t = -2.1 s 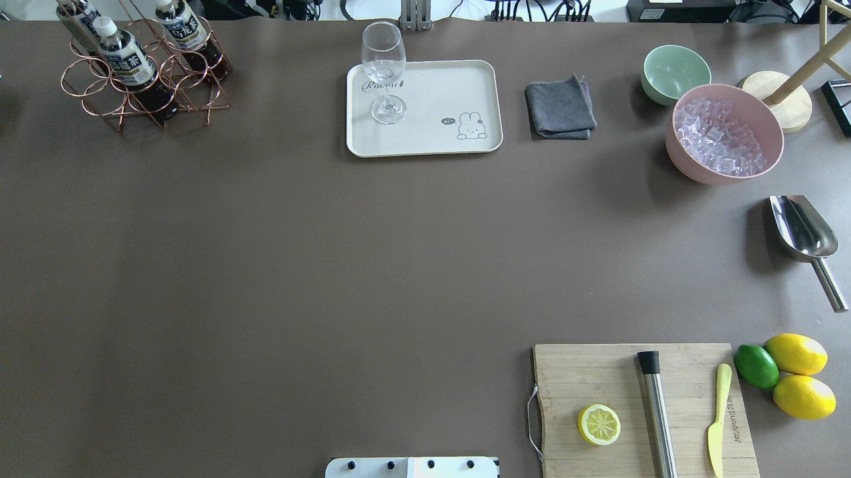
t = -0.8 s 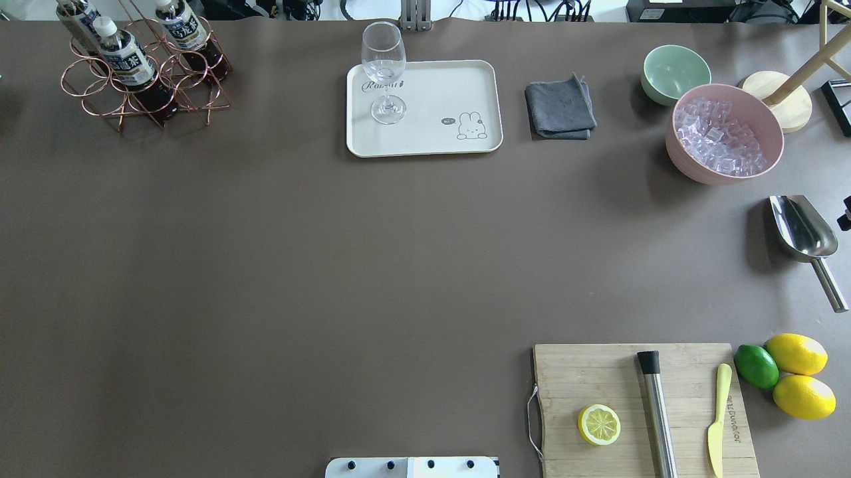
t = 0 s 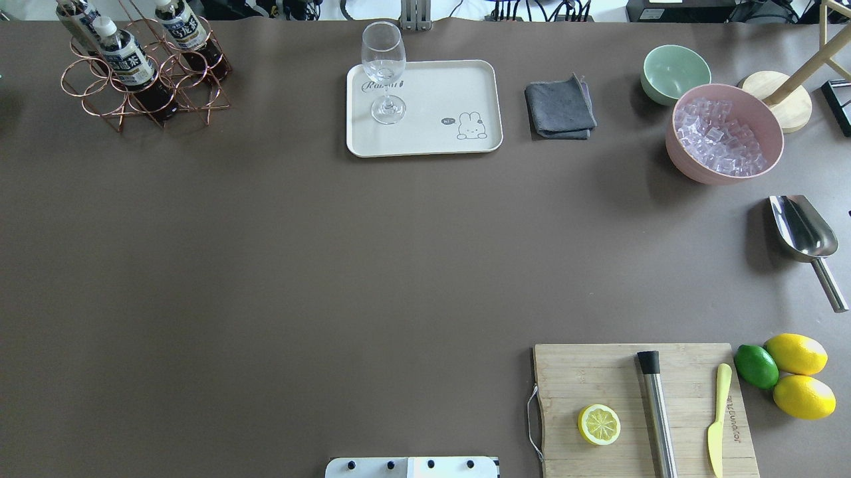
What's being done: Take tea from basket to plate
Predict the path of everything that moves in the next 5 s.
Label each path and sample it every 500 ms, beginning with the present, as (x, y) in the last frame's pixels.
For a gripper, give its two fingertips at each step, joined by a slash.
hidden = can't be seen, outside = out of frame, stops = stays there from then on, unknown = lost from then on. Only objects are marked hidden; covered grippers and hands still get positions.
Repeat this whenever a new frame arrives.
copper wire basket: (144, 72) (144, 72) (144, 72) (144, 72) (144, 72) (144, 72) (144, 72) (144, 72) (144, 72) (130, 75) (112, 89)
tea bottle with white cap: (193, 37) (193, 37) (193, 37) (193, 37) (193, 37) (193, 37) (192, 37) (192, 37) (191, 37) (185, 36) (173, 45)
tea bottle with white cap: (137, 72) (137, 72) (137, 72) (137, 72) (137, 72) (137, 72) (137, 72) (137, 72) (137, 72) (121, 76) (97, 90)
tea bottle with white cap: (93, 36) (93, 36) (93, 36) (93, 36) (93, 36) (93, 36) (93, 36) (92, 36) (92, 36) (71, 36) (45, 46)
robot's left gripper: outside outside outside/(15, 38) outside/(30, 11) outside outside outside outside outside outside outside

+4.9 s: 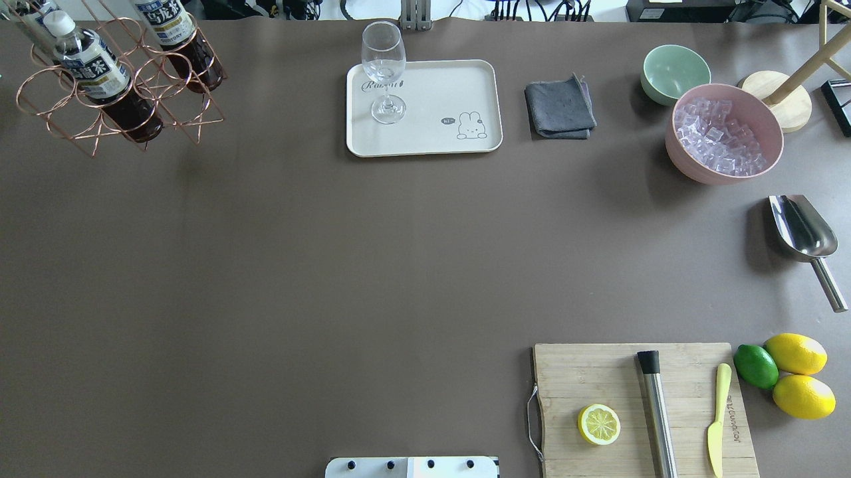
copper wire basket: (118, 77) (85, 138) (135, 174) (280, 224) (332, 251) (384, 279) (402, 289) stops
tea bottle with white cap: (179, 36) (140, 83) (189, 121) (342, 183) (392, 211) (442, 239) (459, 249) (460, 251) stops
tea bottle with white cap: (106, 80) (65, 141) (123, 188) (276, 244) (330, 272) (384, 300) (402, 310) stops
tea bottle with white cap: (53, 36) (15, 99) (72, 143) (224, 184) (274, 214) (324, 245) (340, 255) stops
robot's left gripper: outside outside outside/(1, 91) (215, 143)/(216, 160) (349, 189)/(350, 207) (385, 218)/(386, 235) (400, 227)/(401, 245) (399, 230)/(400, 247) (394, 231)/(394, 249) stops
robot's right gripper: outside outside outside outside outside outside (799, 192)/(849, 201) (663, 168)/(716, 192) (558, 156)/(611, 188) (482, 157)/(536, 191) (447, 199)/(502, 231)

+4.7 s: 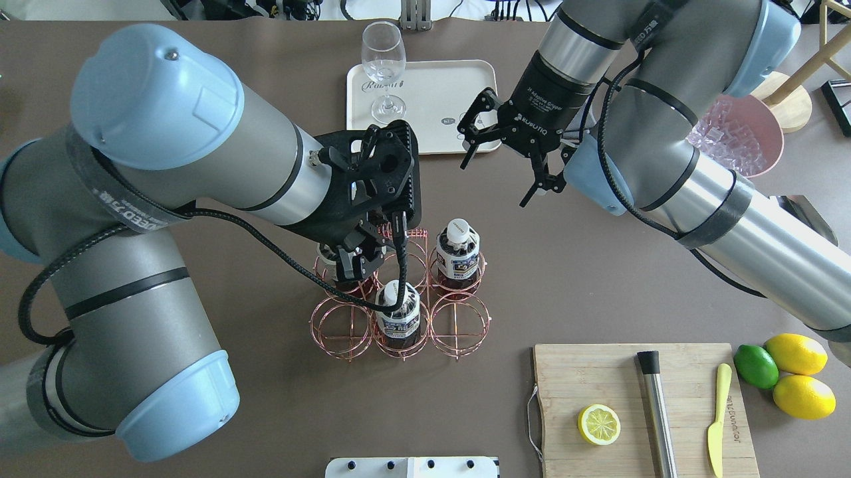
copper wire basket: (400, 293) (400, 293) (400, 293) (400, 293) (400, 292) (400, 291) (400, 291) (396, 291) (360, 278) (282, 236) (183, 178)
tea bottle with white cap: (457, 256) (457, 256) (457, 256) (457, 254) (455, 251) (460, 222) (469, 183) (485, 141) (490, 108) (483, 92) (479, 84)
tea bottle with white cap: (398, 315) (398, 315) (398, 315) (398, 314) (399, 314) (399, 311) (398, 308) (393, 311) (356, 301) (275, 257) (170, 195)
tea bottle with white cap: (339, 260) (339, 260) (339, 260) (340, 260) (341, 260) (342, 260) (341, 260) (338, 260) (304, 246) (217, 205) (142, 169)
robot's left gripper: (390, 233)/(390, 250) (390, 234)/(390, 251) (390, 234)/(390, 251) (390, 234)/(390, 252) (386, 234)/(387, 251) (382, 234)/(382, 252) (373, 239)/(374, 256) (366, 240)/(366, 258) (324, 221)/(324, 240) (212, 161)/(214, 180) (55, 65)/(59, 85)
robot's right gripper: (464, 172)/(519, 206) (441, 209)/(497, 239) (437, 226)/(486, 251) (443, 233)/(476, 250) (446, 231)/(467, 241) (462, 186)/(483, 199) (479, 136)/(501, 152) (494, 104)/(516, 120) (494, 67)/(514, 79) (482, 62)/(502, 70) (478, 52)/(497, 58)

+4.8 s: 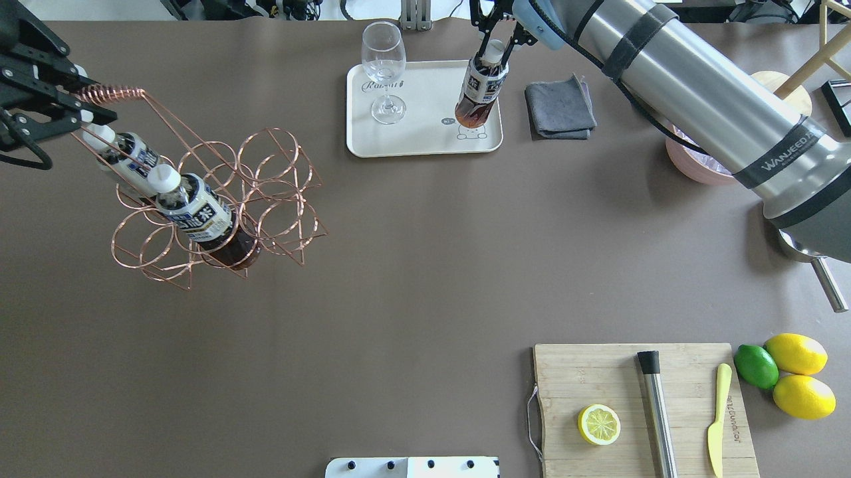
copper wire basket: (215, 199) (134, 145) (64, 96) (67, 75) (112, 50) (118, 56) (124, 62) (112, 55) (117, 62) stops
tea bottle with white cap: (481, 85) (476, 82) (472, 80) (469, 78) stops
tea bottle with white cap: (205, 218) (117, 161) (41, 108) (46, 83) (96, 54) (103, 58) (109, 62) (101, 58) (104, 66) (96, 75) (96, 76)
tea bottle with white cap: (142, 169) hidden hidden (6, 49) (56, 19) (65, 22) (73, 25) (64, 22) (65, 29) (60, 39) (60, 40)
robot's left gripper: (116, 104)/(118, 124) outside outside outside outside outside outside outside outside outside outside
robot's right gripper: (481, 57)/(501, 64) (475, 49)/(495, 53) (469, 55)/(488, 56) (467, 55)/(486, 56) (467, 59)/(492, 59) (458, 48)/(501, 47) (505, 78)/(554, 77) (621, 151)/(678, 149) (782, 203)/(845, 204) (842, 225)/outside outside

